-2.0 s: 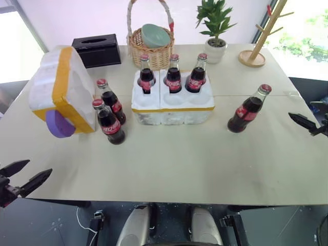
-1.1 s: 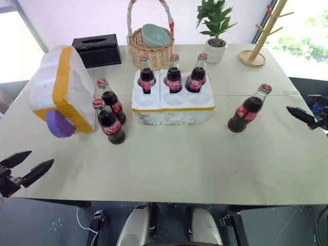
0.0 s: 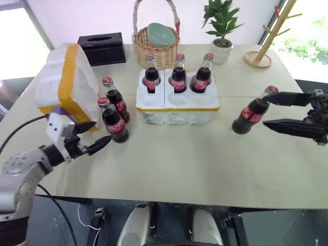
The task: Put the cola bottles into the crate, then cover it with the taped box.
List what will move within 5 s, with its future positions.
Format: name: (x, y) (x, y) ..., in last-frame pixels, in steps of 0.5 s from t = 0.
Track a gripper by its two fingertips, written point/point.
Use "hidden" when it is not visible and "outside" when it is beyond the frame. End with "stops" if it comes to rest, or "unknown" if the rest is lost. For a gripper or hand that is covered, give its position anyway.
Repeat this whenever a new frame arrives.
glass cola bottle: (114, 122) (112, 122) (109, 125) (158, 64) (182, 66) (186, 80) (184, 88) stops
glass cola bottle: (117, 101) (115, 101) (114, 101) (119, 100) (121, 99) (122, 99) (120, 99) (122, 99) (124, 98) (123, 99) (121, 91)
glass cola bottle: (253, 112) (251, 111) (251, 111) (257, 112) stops
white foam box with yellow tape: (68, 88) (66, 89) (64, 87) (71, 85) (70, 84) (72, 84) (71, 84) (73, 84) stops
left gripper: (96, 122)/(112, 136) (110, 122)/(128, 133) (106, 125)/(122, 134) (160, 69)/(176, 82) (180, 69)/(193, 79) (182, 83)/(195, 94) (180, 88)/(194, 101) (143, 93)/(161, 105) (106, 100)/(128, 111) (109, 101)/(129, 108) (116, 91)/(134, 94)
right gripper: (262, 122)/(262, 98) (255, 123)/(256, 97) (249, 123)/(253, 98) (242, 129)/(245, 104) (235, 135)/(239, 109) (233, 132)/(238, 107) (229, 130)/(235, 106) (226, 127)/(231, 104) (225, 123)/(230, 100) (224, 121)/(229, 97) (223, 121)/(229, 98)

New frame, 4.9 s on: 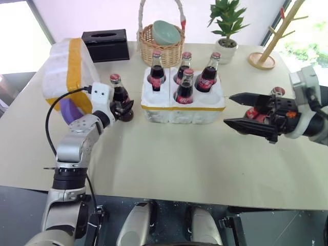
glass cola bottle: (184, 90) (187, 89) (186, 89) (186, 89) (186, 89) (187, 90) (185, 90) (182, 90) (177, 90) stops
glass cola bottle: (122, 99) (118, 56) (144, 70) (155, 83) (156, 87) (157, 89) (156, 89) (153, 89) (148, 90) stops
glass cola bottle: (258, 112) (260, 112) (259, 111) (259, 111) (259, 111) (259, 112) (258, 112) (261, 92) (269, 41) (217, 72) (204, 90)
white foam box with yellow tape: (72, 82) (73, 81) (72, 81) (72, 81) (73, 81) (75, 81) (73, 82) (70, 83) (64, 85) stops
left gripper: (116, 100)/(134, 101) (118, 56)/(137, 64) (143, 69)/(158, 77) (153, 84)/(166, 93) (145, 95)/(156, 109) (135, 105)/(142, 125) (143, 110)/(152, 131) (146, 109)/(156, 131) (148, 109)/(157, 130) (145, 106)/(156, 127) (139, 102)/(152, 121)
right gripper: (223, 120)/(229, 97) (223, 121)/(229, 98) (223, 121)/(230, 100) (223, 118)/(232, 97) (227, 125)/(238, 107) (232, 135)/(246, 120) (241, 121)/(260, 113) (242, 95)/(261, 90) (243, 45)/(261, 41) (198, 77)/(215, 72) (187, 101)/(204, 86)

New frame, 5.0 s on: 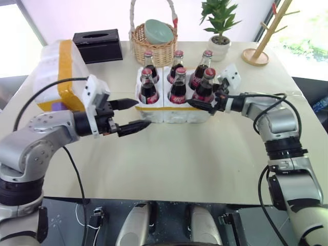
white foam box with yellow tape: (64, 84) (66, 84) (65, 84) (65, 84) (65, 84) (65, 84) (65, 82) (78, 74) (120, 60) (162, 47) (180, 45)
left gripper: (139, 102)/(152, 121) (82, 74)/(108, 86) (72, 89)/(93, 96) (67, 98)/(83, 104) (67, 101)/(81, 108) (69, 106)/(82, 115) (69, 109)/(77, 115) (72, 100)/(76, 105) (90, 73)/(95, 77) (109, 45)/(113, 49) (122, 33)/(125, 37)
right gripper: (187, 101)/(204, 86) (220, 87)/(228, 63) (224, 86)/(229, 61) (227, 84)/(232, 57) (229, 82)/(237, 55) (228, 83)/(237, 56) (228, 90)/(234, 62) (229, 93)/(236, 66) (234, 95)/(242, 70) (239, 97)/(249, 74) (240, 97)/(251, 75)

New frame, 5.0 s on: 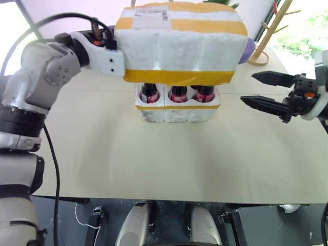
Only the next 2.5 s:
white foam box with yellow tape: (180, 45) (181, 56) (180, 62) (183, 69) stops
left gripper: (122, 33)/(125, 37) (126, 46)/(129, 50) (124, 61)/(127, 67) (126, 54)/(129, 76) (109, 75)/(116, 92) (96, 93)/(105, 106)
right gripper: (240, 97)/(251, 75) (239, 96)/(251, 74) (238, 97)/(250, 75) (241, 97)/(252, 77) (240, 104)/(251, 85) (239, 110)/(250, 92)

